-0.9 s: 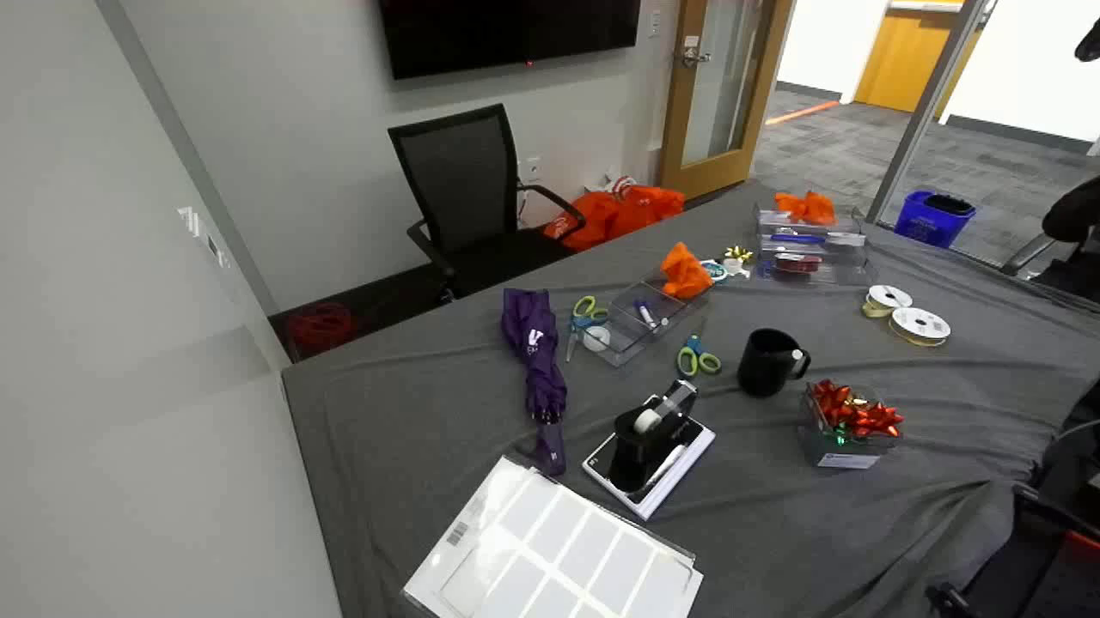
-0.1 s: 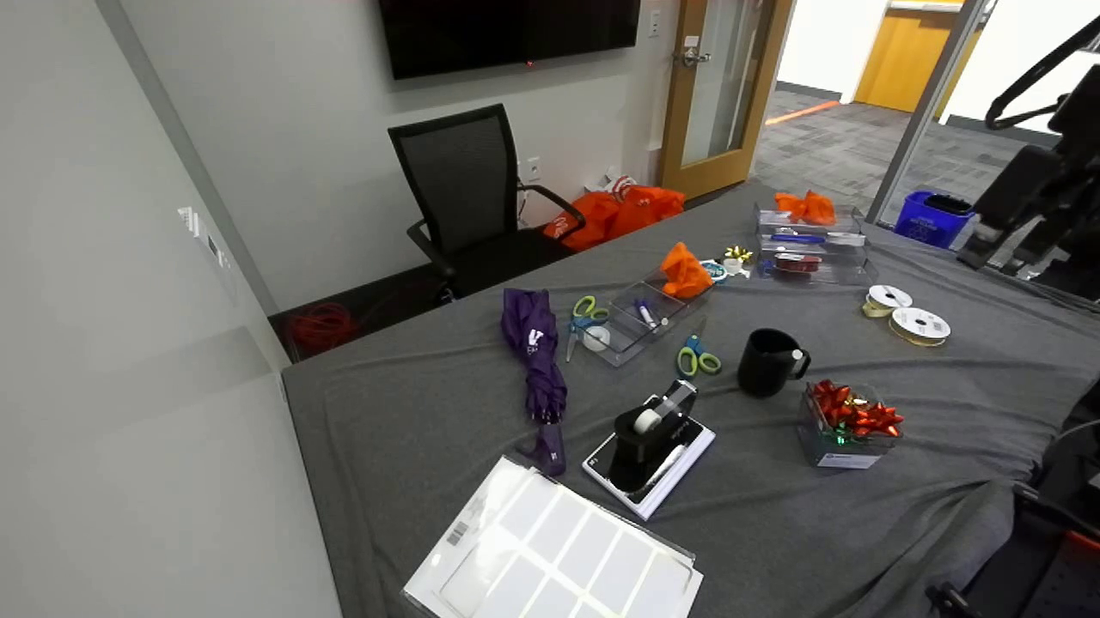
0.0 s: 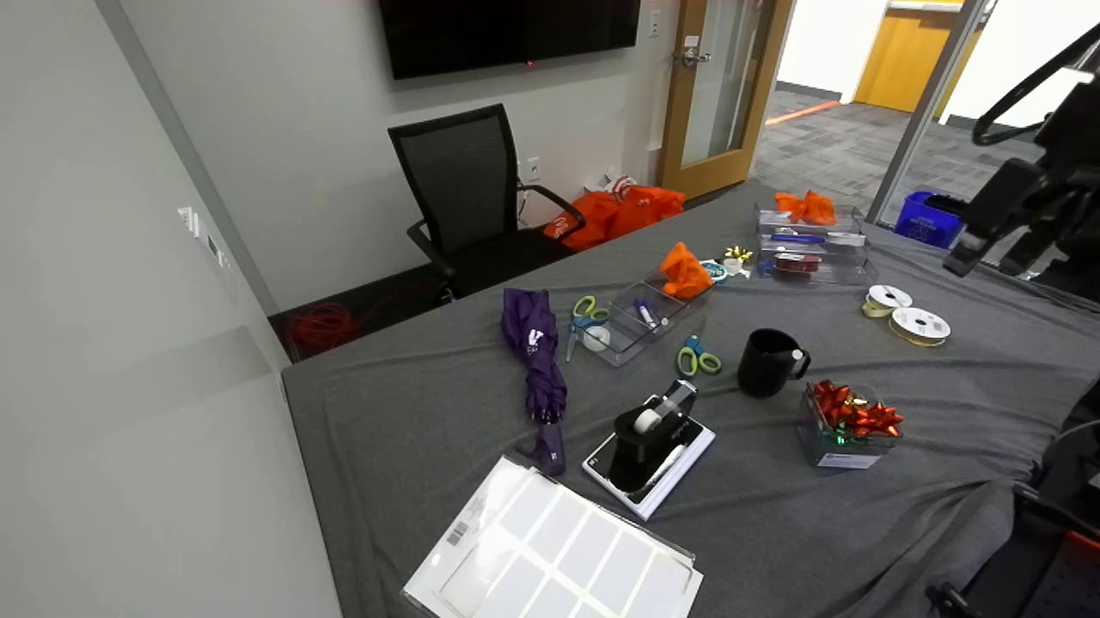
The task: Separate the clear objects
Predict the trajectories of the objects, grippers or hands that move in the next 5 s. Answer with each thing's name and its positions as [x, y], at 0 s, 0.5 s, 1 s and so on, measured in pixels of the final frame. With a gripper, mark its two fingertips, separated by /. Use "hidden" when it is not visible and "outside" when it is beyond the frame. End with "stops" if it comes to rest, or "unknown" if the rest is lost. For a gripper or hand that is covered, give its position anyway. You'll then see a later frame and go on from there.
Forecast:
gripper: [1007, 262]/[957, 265] [955, 330]/[902, 329] [941, 353]/[881, 356] [939, 353]/[880, 356] [928, 345]/[872, 348] [930, 375]/[880, 385] [920, 390]/[874, 401] [908, 397]/[873, 404] [894, 405]/[883, 407] [879, 399]/[875, 400] [863, 401]/[861, 401]

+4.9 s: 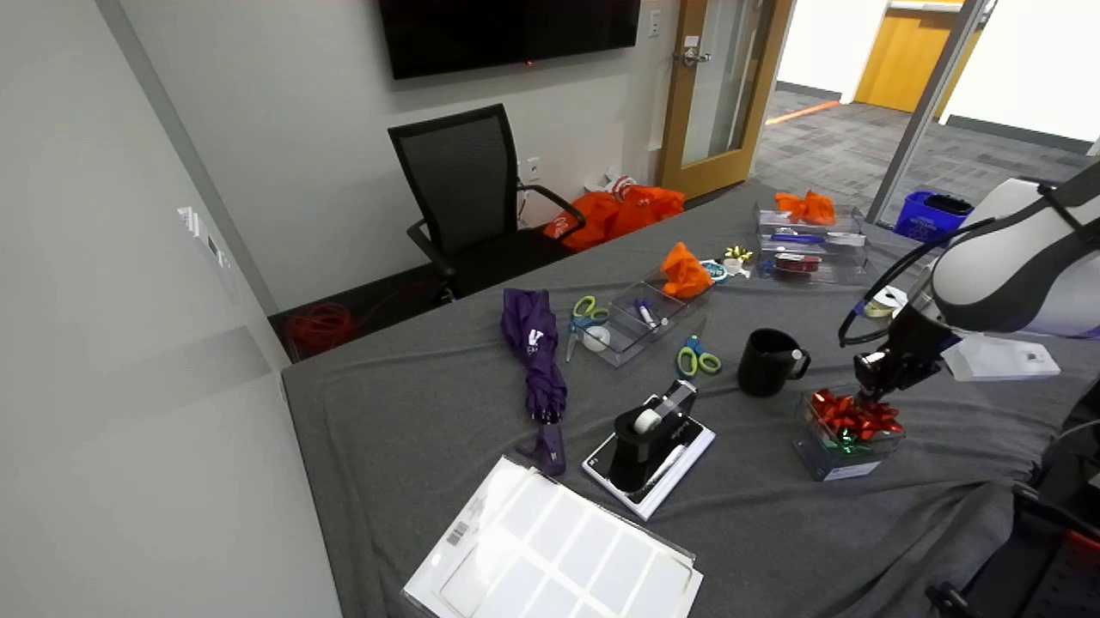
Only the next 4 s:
clear container with gift bows: [851, 424] [849, 417] [868, 401] [919, 371] [951, 351] [948, 372] [941, 401] stops
gripper: [864, 401]/[862, 402] [858, 397]/[856, 397] [871, 381]/[869, 381] [930, 340]/[928, 340] [969, 318]/[967, 319] [960, 343]/[958, 344] [955, 377]/[952, 378] [950, 373]/[941, 375] [968, 361]/[935, 369]

